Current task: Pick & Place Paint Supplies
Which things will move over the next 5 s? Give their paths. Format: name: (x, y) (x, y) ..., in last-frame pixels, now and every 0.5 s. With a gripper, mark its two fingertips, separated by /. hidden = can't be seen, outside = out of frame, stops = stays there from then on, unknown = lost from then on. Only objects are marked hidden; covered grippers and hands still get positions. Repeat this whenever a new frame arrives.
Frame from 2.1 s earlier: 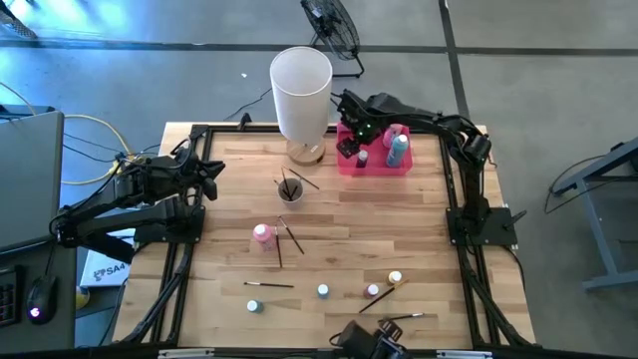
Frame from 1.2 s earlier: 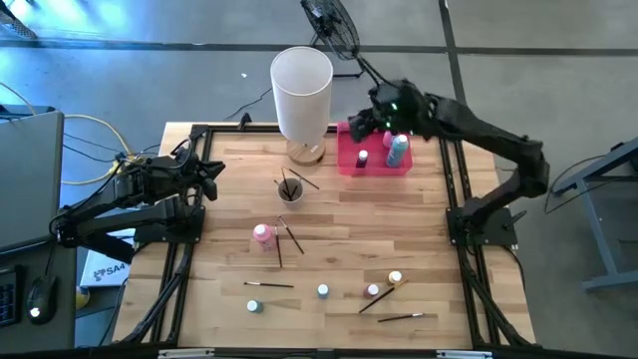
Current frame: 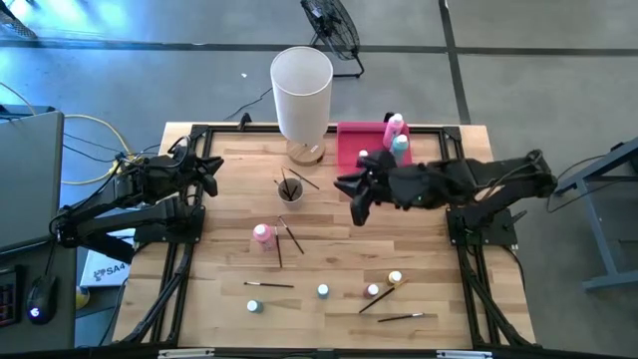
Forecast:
robot's left gripper: (221, 158)/(223, 160) (223, 160)/(225, 162) (223, 161)/(225, 162) (225, 164)/(227, 166) (225, 164)/(227, 166) (225, 164)/(227, 166) (224, 167)/(226, 168) (224, 168)/(226, 169) (230, 177)/(231, 179) (230, 171)/(231, 173) (229, 168)/(230, 170)
robot's right gripper: (338, 183)/(340, 180) (345, 201)/(347, 198) (344, 205)/(345, 201) (340, 188)/(341, 185) (329, 191)/(330, 188) (337, 192)/(337, 192) (335, 193)/(335, 193) (323, 190)/(323, 190) (329, 198)/(329, 198) (324, 179)/(324, 178) (341, 179)/(341, 179)

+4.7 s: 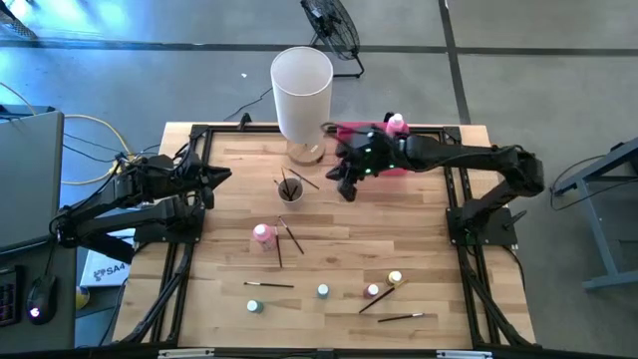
robot's left gripper: (230, 170)/(231, 173) (228, 166)/(230, 169) (228, 161)/(230, 163) (229, 162)/(231, 164) (230, 164)/(232, 166) (244, 168)/(246, 170) (252, 170)/(253, 172) (253, 167)/(255, 170) stops
robot's right gripper: (328, 176)/(328, 175) (343, 185)/(343, 185) (332, 189)/(332, 189) (321, 198)/(321, 197) (320, 197)/(320, 197) (319, 197)/(319, 197) (319, 195)/(319, 195) (321, 191)/(321, 191) (313, 195)/(313, 195) (312, 200)/(312, 200) (312, 204)/(312, 204)

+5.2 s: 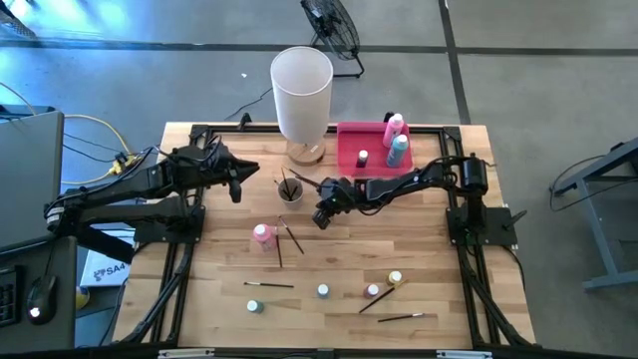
robot's left gripper: (258, 164)/(259, 167) (258, 163)/(260, 166) (260, 164)/(260, 167) (267, 170)/(268, 172) stops
robot's right gripper: (316, 205)/(316, 205) (313, 201)/(313, 201) (312, 197)/(312, 197) (317, 186)/(317, 186) (321, 185)/(321, 185) (313, 193)/(314, 191) (313, 185)/(315, 180) (313, 191)/(315, 186) (311, 187)/(315, 183) (312, 189)/(315, 185) (315, 190)/(316, 189)

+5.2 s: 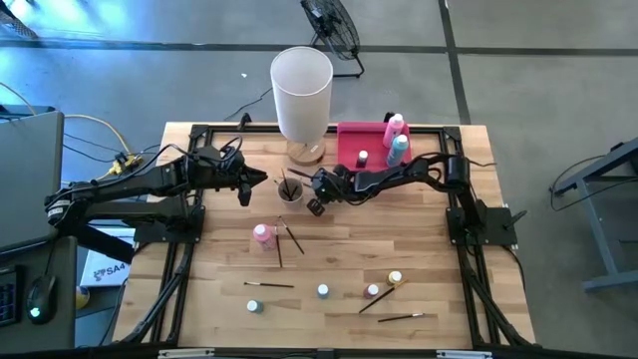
thin black paintbrush: (304, 182) (308, 186) (309, 186) (309, 186) (309, 187) (309, 188) (310, 190) (313, 194) (318, 199) (321, 204) (323, 209)
pink plastic tray: (374, 150) (374, 150) (374, 150) (374, 150) (374, 150) (374, 150) (374, 150) (378, 150) (385, 151) (389, 152) (391, 153)
tall pink paint bottle: (393, 131) (393, 131) (393, 131) (393, 131) (393, 131) (393, 131) (393, 131) (397, 131) (403, 132) stops
tall blue paint bottle: (397, 151) (397, 151) (397, 151) (397, 151) (397, 151) (397, 151) (397, 151) (402, 151) (410, 152) (414, 152) (416, 152)
small dark paint bottle with white cap: (362, 159) (362, 159) (362, 159) (362, 159) (362, 159) (362, 159) (362, 159) (367, 160) (375, 163) (379, 164) (381, 164)
robot's right gripper: (317, 191)/(317, 191) (332, 199)/(332, 199) (325, 192)/(325, 192) (315, 193)/(317, 187) (311, 191)/(315, 184) (312, 193)/(315, 189) (315, 192)/(315, 191) (318, 195)/(318, 194) (333, 203)/(333, 203) stops

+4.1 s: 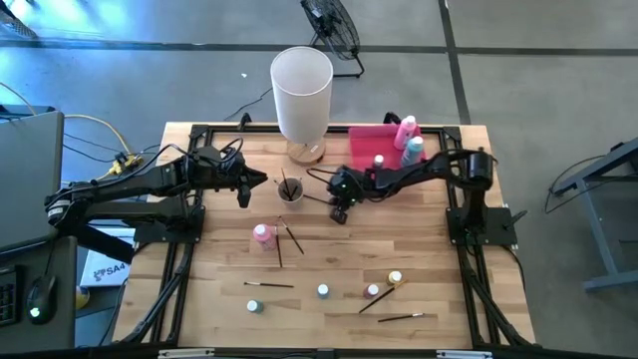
thin black paintbrush: (319, 200) (321, 205) (324, 210) (326, 215) (342, 222) (358, 226) (368, 227) (372, 228) (375, 229) stops
robot's right gripper: (335, 203)/(335, 203) (333, 204)/(333, 203) (337, 209)/(337, 209) (346, 223)/(346, 222) (369, 231)/(369, 231) (379, 236)/(379, 236) (391, 233)/(391, 233) (390, 234)/(391, 230) (371, 224)/(374, 217) (355, 218)/(359, 211) (351, 216)/(355, 210)

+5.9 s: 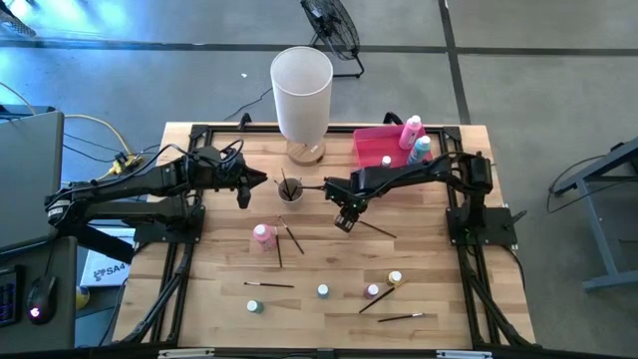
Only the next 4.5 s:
thin black paintbrush: (379, 229) (379, 229) (379, 229) (379, 229) (378, 231) (375, 227) (359, 213) (323, 191) (297, 178) (285, 178)
robot's left gripper: (266, 175)/(267, 178) (266, 175)/(267, 178) (265, 169)/(266, 172) (264, 168)/(266, 171) (264, 168)/(266, 171) (264, 168)/(266, 171) (263, 167)/(265, 170) (255, 162)/(256, 164) stops
robot's right gripper: (350, 215)/(354, 209) (350, 219)/(354, 214) (349, 217)/(353, 212) (351, 223)/(354, 218) (350, 221)/(350, 221) (353, 215)/(353, 215) (342, 197)/(342, 197) (309, 171)/(309, 171) (296, 152)/(296, 152) (283, 159)/(283, 159)

